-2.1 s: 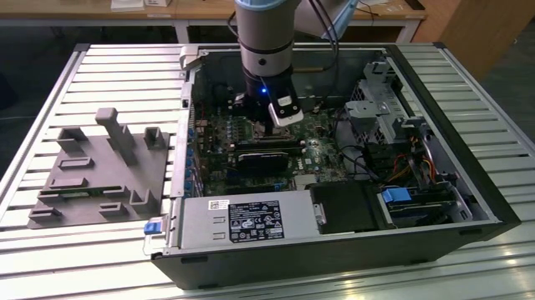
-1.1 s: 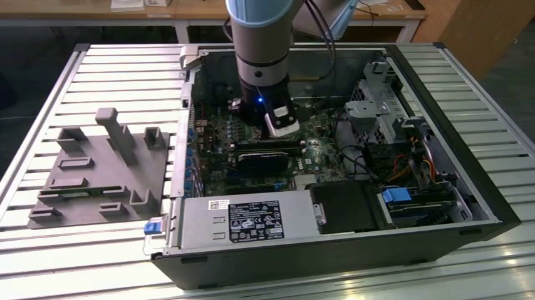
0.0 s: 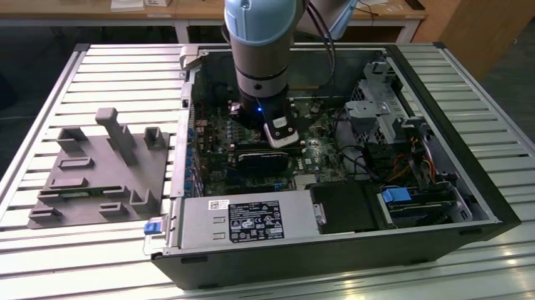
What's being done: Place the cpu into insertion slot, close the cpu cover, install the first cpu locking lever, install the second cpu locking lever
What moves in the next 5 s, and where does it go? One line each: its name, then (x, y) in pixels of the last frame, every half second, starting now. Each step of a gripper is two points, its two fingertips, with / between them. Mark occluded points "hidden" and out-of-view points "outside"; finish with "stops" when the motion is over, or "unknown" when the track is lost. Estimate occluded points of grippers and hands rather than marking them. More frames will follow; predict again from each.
gripper: (266, 140)/(266, 140) (265, 141)/(265, 141) (263, 141)/(263, 141) (261, 142)/(261, 142) (259, 141)/(259, 141) (257, 141)/(257, 141) stops

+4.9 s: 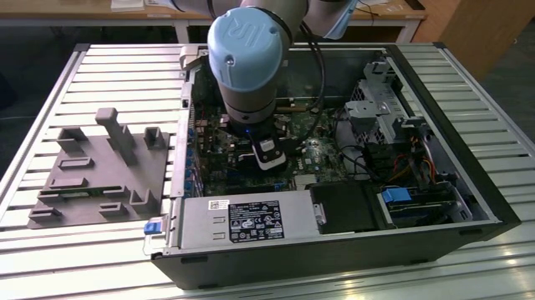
gripper: (256, 144)/(256, 144) (255, 143)/(255, 143) (254, 142)/(254, 142) (252, 141)/(252, 141) (251, 141)/(251, 141) (251, 140)/(251, 140) (251, 138)/(251, 138) (255, 137)/(255, 137) (261, 137)/(261, 137) (268, 136)/(268, 136) (271, 136)/(271, 136)

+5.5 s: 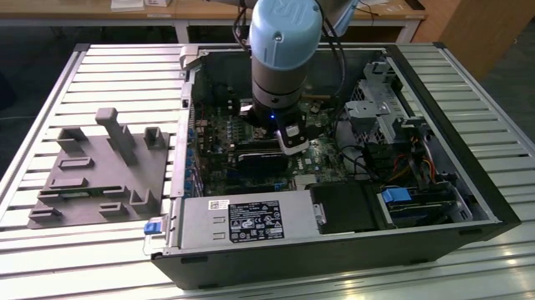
gripper: (271, 136)/(271, 136) (271, 135)/(271, 135) (270, 133)/(270, 133) (270, 131)/(270, 131) (270, 132)/(270, 132) (270, 131)/(270, 131) (270, 129)/(270, 129) (273, 131)/(273, 131) (273, 129)/(273, 129) stops

